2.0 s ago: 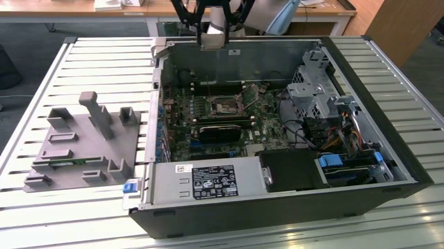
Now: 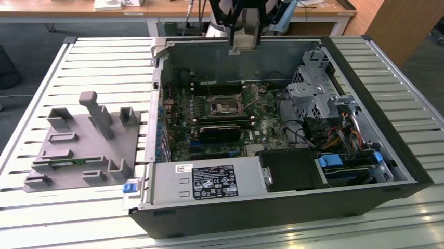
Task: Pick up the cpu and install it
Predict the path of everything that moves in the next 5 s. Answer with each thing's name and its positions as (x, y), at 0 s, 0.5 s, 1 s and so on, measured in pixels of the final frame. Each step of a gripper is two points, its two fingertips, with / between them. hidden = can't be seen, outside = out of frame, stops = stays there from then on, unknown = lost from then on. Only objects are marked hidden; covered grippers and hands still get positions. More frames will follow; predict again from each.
gripper: (254, 46)/(232, 47) (255, 48)/(233, 47) (256, 49)/(234, 47) (256, 50)/(234, 48) (256, 51)/(234, 48) (256, 52)/(235, 48) (256, 53)/(235, 49) (256, 54)/(236, 49) (256, 56)/(236, 50) stops

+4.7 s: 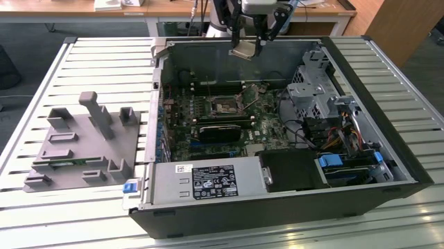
square silver CPU: (244, 50) (244, 51) (244, 52) (244, 53) (244, 54) (244, 56) (243, 57) (243, 58) (243, 59) (243, 62) (242, 65)
gripper: (256, 58)/(237, 51) (256, 60)/(238, 52) (256, 61)/(238, 53) (255, 63)/(239, 54) (255, 64)/(239, 54) (254, 65)/(239, 55) (253, 67)/(239, 56) (253, 68)/(239, 57) (252, 70)/(239, 59) (251, 73)/(239, 61) (250, 76)/(239, 64)

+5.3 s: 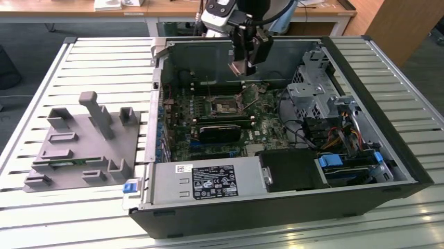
square silver CPU: (242, 66) (242, 68) (241, 70) (241, 71) (241, 73) (240, 75) (240, 77) (240, 79) (238, 81) (234, 82) (232, 83)
gripper: (249, 78)/(239, 66) (248, 80)/(240, 67) (247, 81)/(240, 69) (246, 82)/(239, 70) (245, 84)/(239, 71) (245, 85)/(239, 72) (244, 87)/(239, 74) (244, 90)/(238, 77) (242, 92)/(237, 79) (237, 93)/(233, 81) (236, 94)/(232, 81)

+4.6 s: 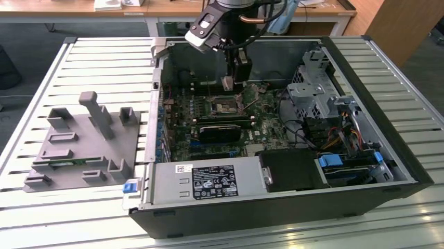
square silver CPU: (233, 82) (232, 84) (231, 85) (231, 86) (230, 88) (229, 90) (229, 92) (228, 94) stops
gripper: (237, 94)/(232, 81) (236, 94)/(232, 81) (235, 96)/(232, 83) (235, 99)/(231, 86) (234, 99)/(230, 87) (233, 100)/(229, 88) (232, 102)/(229, 90) (232, 104)/(229, 92) stops

